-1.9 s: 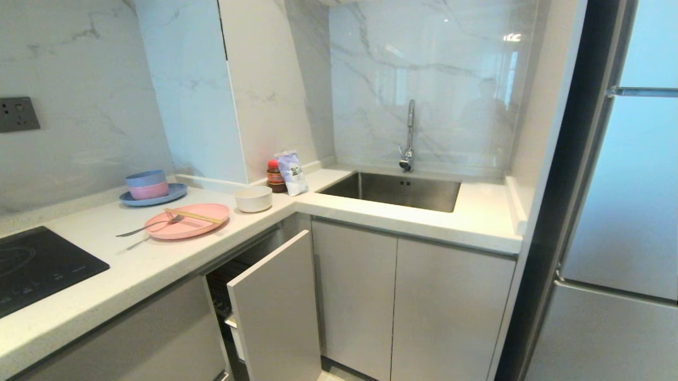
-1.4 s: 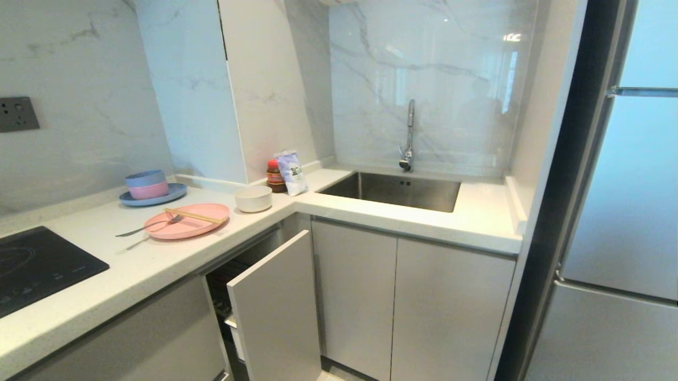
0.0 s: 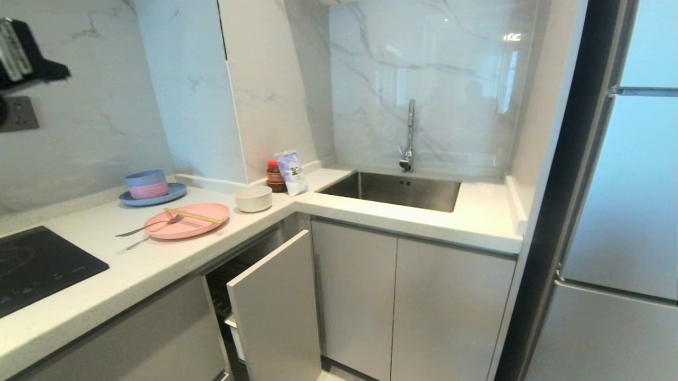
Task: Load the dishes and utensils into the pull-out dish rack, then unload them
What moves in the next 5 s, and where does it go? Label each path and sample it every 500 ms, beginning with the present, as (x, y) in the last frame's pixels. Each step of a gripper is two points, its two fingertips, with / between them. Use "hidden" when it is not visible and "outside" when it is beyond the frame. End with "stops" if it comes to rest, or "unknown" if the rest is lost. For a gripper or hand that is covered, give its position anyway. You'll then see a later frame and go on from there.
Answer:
robot's left gripper: (80, 76)/(81, 75) (209, 171)/(210, 171) (243, 224)/(243, 224) (257, 246)/(257, 246) (254, 252)/(255, 252) (254, 257)/(255, 257) (258, 260)/(259, 260) (266, 263)/(267, 263) (284, 258)/(284, 258) (295, 261)/(296, 260) (282, 238)/(283, 238)

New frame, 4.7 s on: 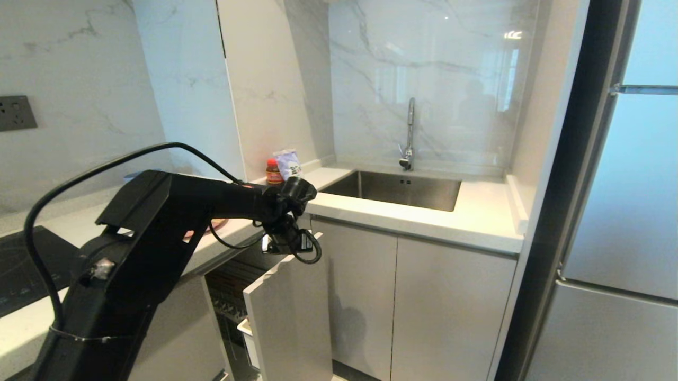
pull-out dish rack drawer: (272, 314) (272, 314) (272, 314) (278, 315) (283, 316) (297, 319) (311, 322) (319, 325) stops
robot's left gripper: (294, 252)/(295, 252) (275, 237)/(276, 237) (277, 252)/(278, 252) (282, 260)/(283, 260) (295, 265)/(295, 265) (317, 271)/(317, 270) (341, 281)/(341, 281) (355, 295)/(356, 295) (357, 294)/(358, 294) (336, 268)/(336, 268) (302, 206)/(303, 206)

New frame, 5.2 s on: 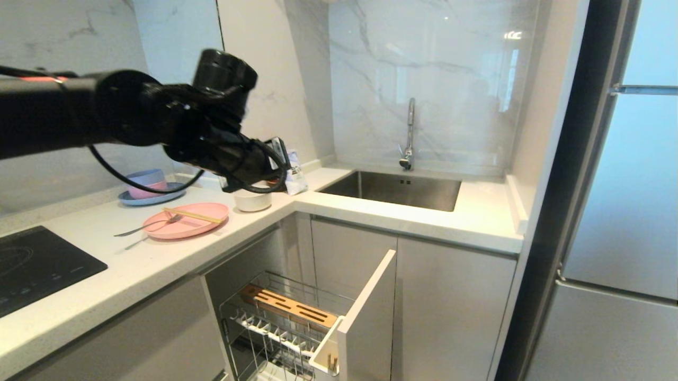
pull-out dish rack drawer: (321, 325) (321, 325) (321, 325) (321, 325) (321, 325) (321, 325) (321, 325) (321, 324) (320, 321) (317, 315) (314, 306)
pair of wooden chopsticks: (193, 216) (193, 216) (193, 216) (193, 216) (193, 216) (193, 216) (193, 216) (191, 214) (184, 207) (166, 195) (143, 181)
robot's left gripper: (278, 176)/(279, 176) (140, 85)/(141, 85) outside outside (32, 365)/(34, 365) outside outside stops

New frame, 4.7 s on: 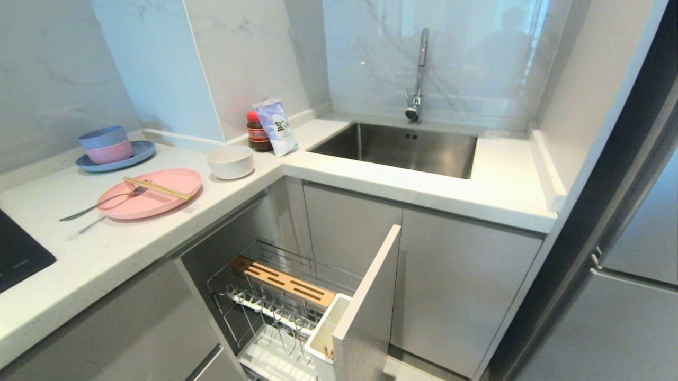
pull-out dish rack drawer: (316, 311) (312, 302) (308, 292) (306, 287) (303, 283) stops
pair of wooden chopsticks: (156, 187) (131, 175) (100, 162) (76, 155) (52, 148) stops
robot's left gripper: outside outside outside outside outside outside outside outside outside (5, 133)/(6, 132) (22, 144)/(23, 143)

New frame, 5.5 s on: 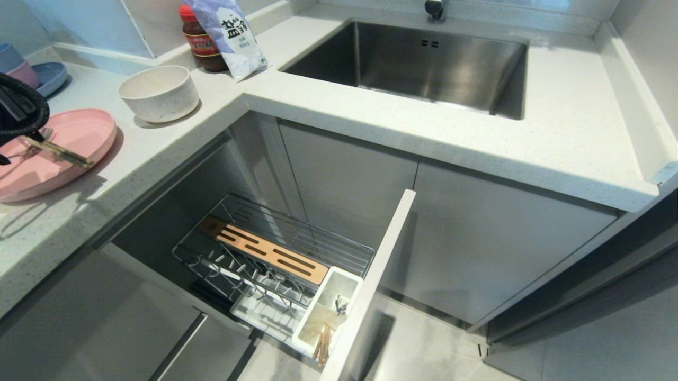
pair of wooden chopsticks: (52, 148) (52, 148) (52, 148) (52, 148) (45, 153) (39, 154) hidden hidden (66, 97) (115, 247) (147, 320)
robot's left gripper: (6, 155)/(39, 138) outside/(60, 134) (5, 176)/(79, 140) (10, 179)/(87, 142) (30, 170)/(69, 151) (46, 161)/(51, 158) (12, 135)/(17, 132) outside (96, 94)/(99, 88) (138, 252)/(143, 249) (151, 324)/(155, 325)

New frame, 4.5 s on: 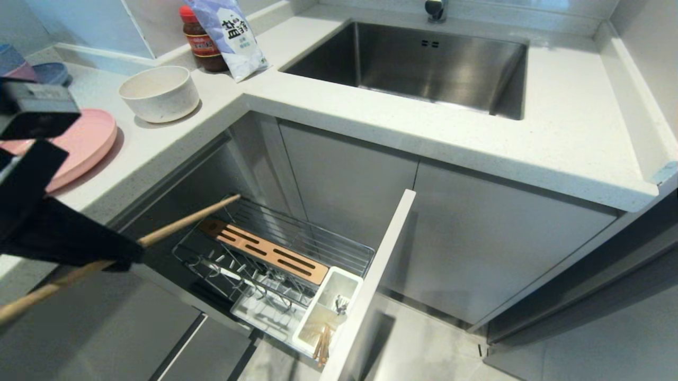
pair of wooden chopsticks: (119, 257) (149, 324) (186, 373) (223, 380) (263, 364) (281, 361) (289, 359) (296, 352) (300, 348) (309, 345) (318, 344)
robot's left gripper: (136, 262)/(141, 259) (153, 329)/(157, 331) outside outside (263, 373)/(268, 374) (278, 371)/(283, 372) (289, 365)/(293, 366) (298, 356)/(302, 357) (302, 354)/(306, 354) (297, 351)/(311, 352) (282, 347)/(323, 350)

